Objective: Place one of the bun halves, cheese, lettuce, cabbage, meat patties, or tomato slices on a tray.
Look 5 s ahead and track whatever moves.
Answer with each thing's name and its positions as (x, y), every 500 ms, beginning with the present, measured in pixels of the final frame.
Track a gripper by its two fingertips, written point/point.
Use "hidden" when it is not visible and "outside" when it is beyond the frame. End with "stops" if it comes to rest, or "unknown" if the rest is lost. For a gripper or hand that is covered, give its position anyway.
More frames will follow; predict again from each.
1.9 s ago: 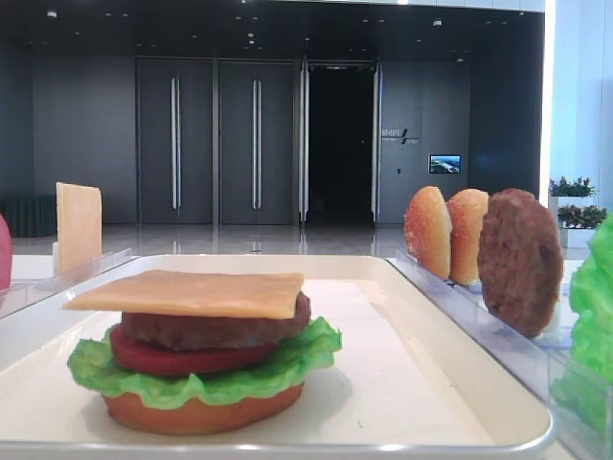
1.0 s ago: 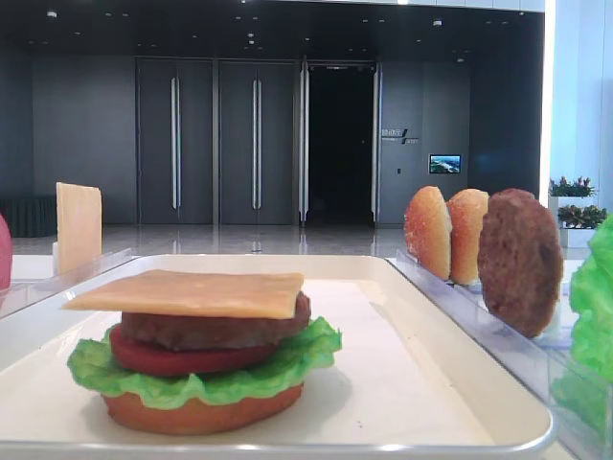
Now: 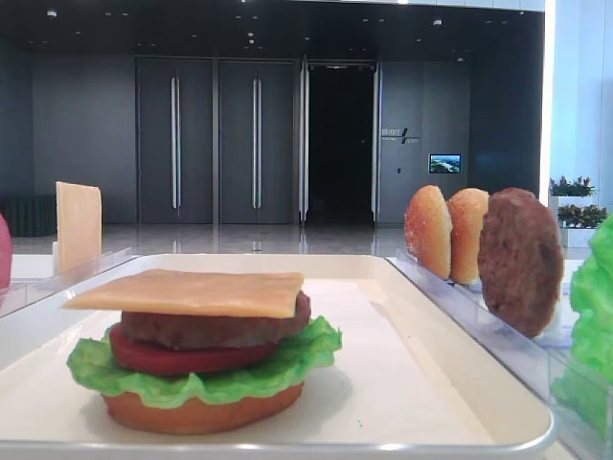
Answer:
robot's right gripper: outside outside (587, 137)/outside (533, 139)/(588, 131) (420, 100)/(475, 99) (400, 149)/(457, 151) (388, 161)/(444, 166) (382, 159)/(437, 164) (377, 158)/(432, 165) (376, 179)/(431, 185) (383, 182)/(438, 186)

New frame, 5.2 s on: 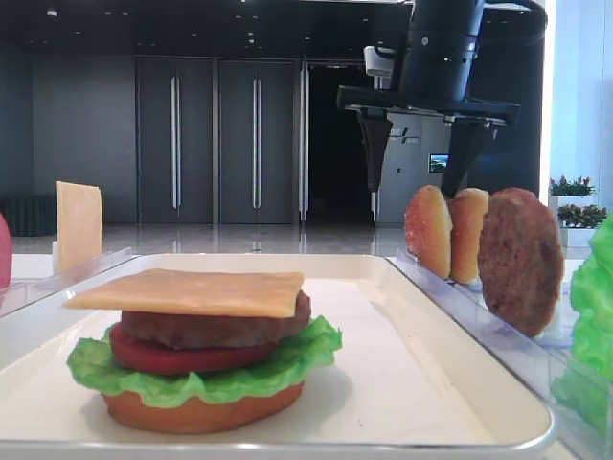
sesame top bun: (428, 233) (428, 233) (429, 233) (429, 226) (433, 166) (437, 136) (442, 108) (483, 76) (542, 42) (592, 13) (611, 0)
robot's right gripper: (384, 193)/(438, 196) (384, 207)/(434, 210) (408, 210)/(436, 209) (412, 211)/(435, 210) (411, 148)/(434, 148) (431, 89)/(453, 89) (431, 78)/(453, 78) (413, 21)/(436, 24) outside outside outside

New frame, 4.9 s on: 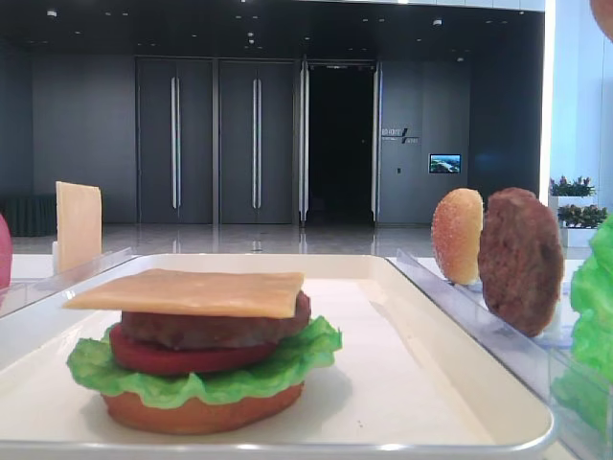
sesame top bun: (611, 0) hidden (412, 0) hidden (298, 15) (256, 56) (215, 97) (182, 132) (156, 165) (160, 183) (170, 197)
robot's right gripper: outside outside outside outside outside (283, 1)/(307, 43) (231, 55)/(253, 96) (207, 84)/(228, 124) (179, 113)/(202, 154) (184, 125)/(207, 164) (191, 138)/(215, 176)

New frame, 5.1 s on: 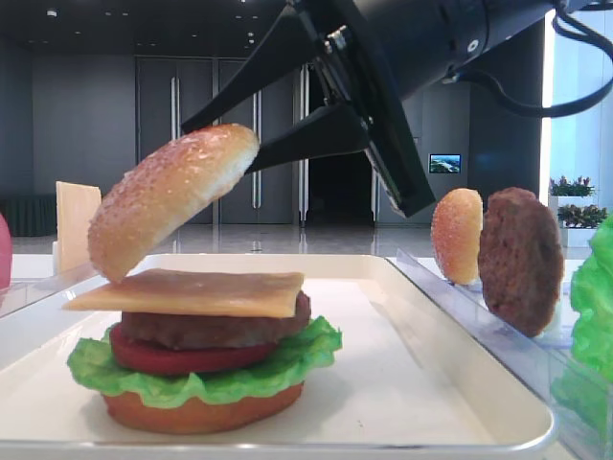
sesame top bun: (171, 199) (174, 204) (176, 207) (185, 216) (196, 227) (207, 238) (214, 255) stops
robot's right gripper: (191, 139)/(215, 176) (194, 144)/(219, 181) (197, 147)/(221, 184) (197, 148)/(221, 184) (191, 142)/(240, 210) (190, 148)/(265, 243) (229, 171)/(311, 256) (303, 155)/(390, 225) outside outside outside

